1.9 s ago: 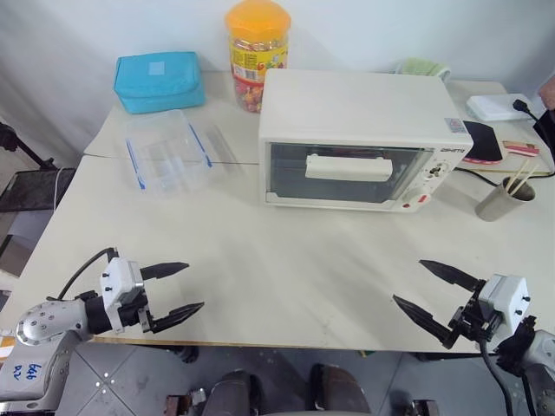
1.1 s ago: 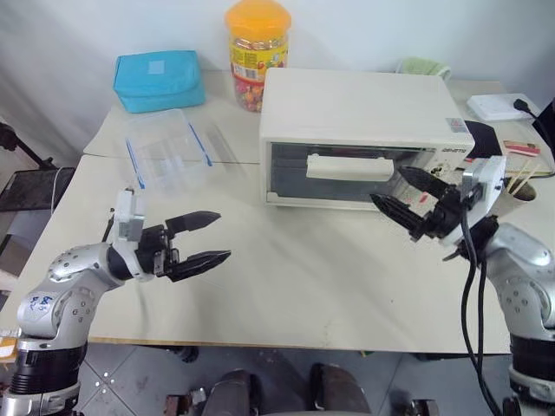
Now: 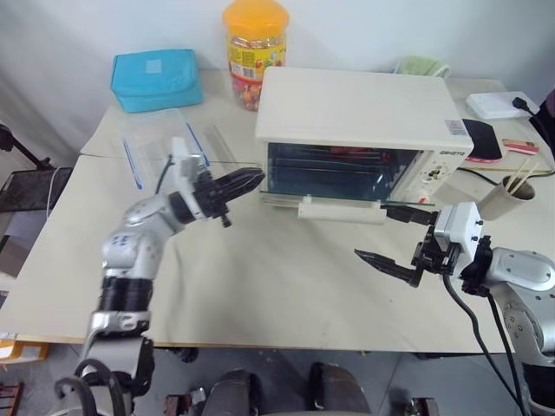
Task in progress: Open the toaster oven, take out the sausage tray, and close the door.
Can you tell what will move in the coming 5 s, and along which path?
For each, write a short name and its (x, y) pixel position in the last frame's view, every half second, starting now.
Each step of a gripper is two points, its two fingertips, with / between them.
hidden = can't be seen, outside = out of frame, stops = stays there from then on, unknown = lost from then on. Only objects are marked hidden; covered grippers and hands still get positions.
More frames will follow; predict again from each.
glass oven door with white handle: (338, 203) (354, 212) (336, 238) (331, 238) (326, 238) (323, 238) (320, 238) (327, 235) (335, 235) stops
metal baking tray: (337, 148) (356, 151) (345, 150) (340, 150) (334, 149) (331, 149) (330, 148) (335, 166) (349, 205) (346, 214) (325, 209)
short red sausage: hidden hidden hidden hidden hidden hidden hidden (330, 153) (345, 200) (343, 208) (323, 204)
long red sausage: (356, 151) (374, 154) (362, 153) (357, 152) (352, 152) (349, 151) (348, 151) (360, 181) (381, 218) (379, 225) (359, 214)
left gripper: (262, 170)/(265, 175) (289, 185)/(290, 188) (296, 226)/(296, 229) (273, 222)/(280, 235) (250, 218)/(264, 242) (254, 197)/(272, 223) (268, 166)/(287, 191) (271, 153)/(290, 175) (256, 170)/(271, 186) (265, 210)/(260, 215) (276, 207)/(269, 214)
right gripper: (375, 207)/(354, 250) (406, 229)/(379, 266) (499, 248)/(454, 281) (416, 205)/(389, 229) (334, 163)/(325, 177) (309, 153)/(308, 163) (300, 151)/(303, 159) (303, 181)/(304, 188) (317, 225)/(323, 237) (316, 236)/(322, 246) (298, 233)/(305, 246)

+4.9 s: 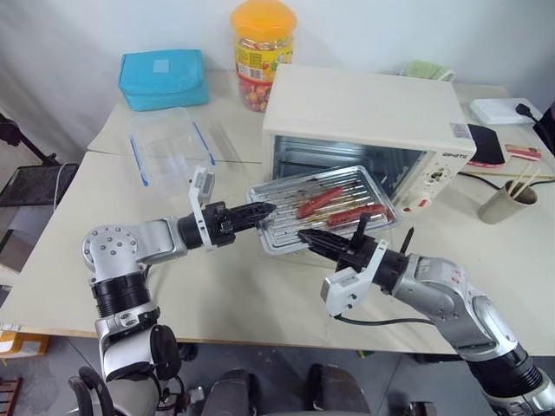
glass oven door with white handle: (332, 236) (332, 237) (332, 237) (330, 237) (332, 237) (333, 238) (330, 233) (328, 214) (346, 181) (351, 174) (353, 174)
metal baking tray: (323, 209) (330, 207) (275, 229) (222, 246) (204, 241) (186, 235) (181, 230) (179, 226) (210, 252) (283, 262) (338, 269)
short red sausage: (320, 202) (336, 212) (283, 232) (233, 247) (218, 242) (202, 238) (197, 232) (197, 228) (222, 253) (284, 267) (334, 280)
long red sausage: (357, 214) (364, 213) (310, 233) (258, 245) (241, 236) (223, 226) (217, 219) (216, 215) (244, 249) (306, 272) (355, 289)
left gripper: (276, 206)/(269, 213) (277, 211)/(271, 217) (227, 239)/(223, 245) (180, 263)/(178, 270) (168, 265)/(167, 271) (156, 266)/(157, 273) (153, 263)/(154, 270) (153, 259)/(154, 266) (175, 274)/(173, 280) (239, 265)/(235, 270) (292, 256)/(287, 260)
right gripper: (297, 232)/(305, 244) (298, 234)/(304, 253) (358, 236)/(359, 246) (421, 240)/(420, 243) (416, 231)/(415, 234) (411, 223)/(410, 225) (393, 233)/(393, 236) (380, 233)/(380, 237) (410, 226)/(405, 239) (439, 258)/(424, 290) (459, 286)/(434, 332)

